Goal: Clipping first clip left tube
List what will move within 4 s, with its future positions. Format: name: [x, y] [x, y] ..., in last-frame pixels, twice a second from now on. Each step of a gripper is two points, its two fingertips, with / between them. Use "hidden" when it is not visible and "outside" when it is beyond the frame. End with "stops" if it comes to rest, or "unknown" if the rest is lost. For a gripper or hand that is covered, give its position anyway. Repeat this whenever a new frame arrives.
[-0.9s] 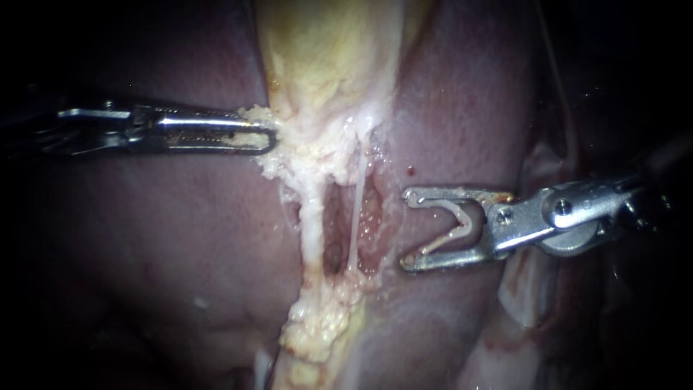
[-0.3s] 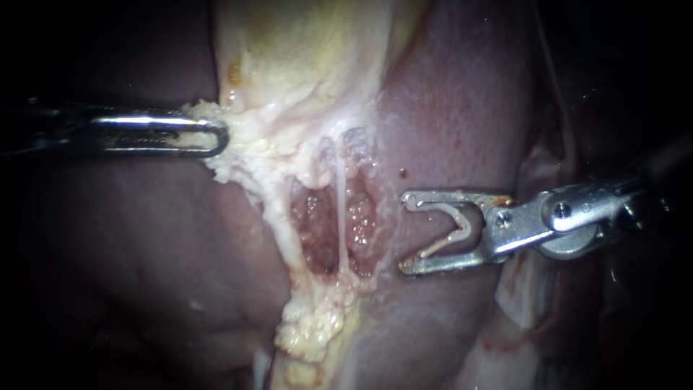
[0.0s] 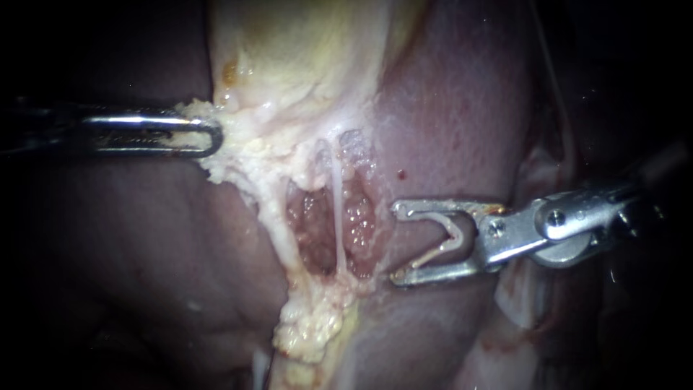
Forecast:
thick white duct: [280, 235] [280, 235] [280, 235] [279, 236] [278, 238] [276, 243] [274, 251] stops
white surgical clip: [433, 241] [384, 287] [364, 266] [344, 280] [323, 294] [309, 309] [300, 324] [291, 322] [281, 319]
right gripper: [392, 208]/[391, 280] [341, 259]/[344, 325] [325, 244]/[329, 305] [301, 258]/[308, 319] [277, 273]/[287, 333] [262, 287]/[272, 347] [253, 300]/[261, 361] [249, 305]/[252, 349] [240, 316]/[241, 326]

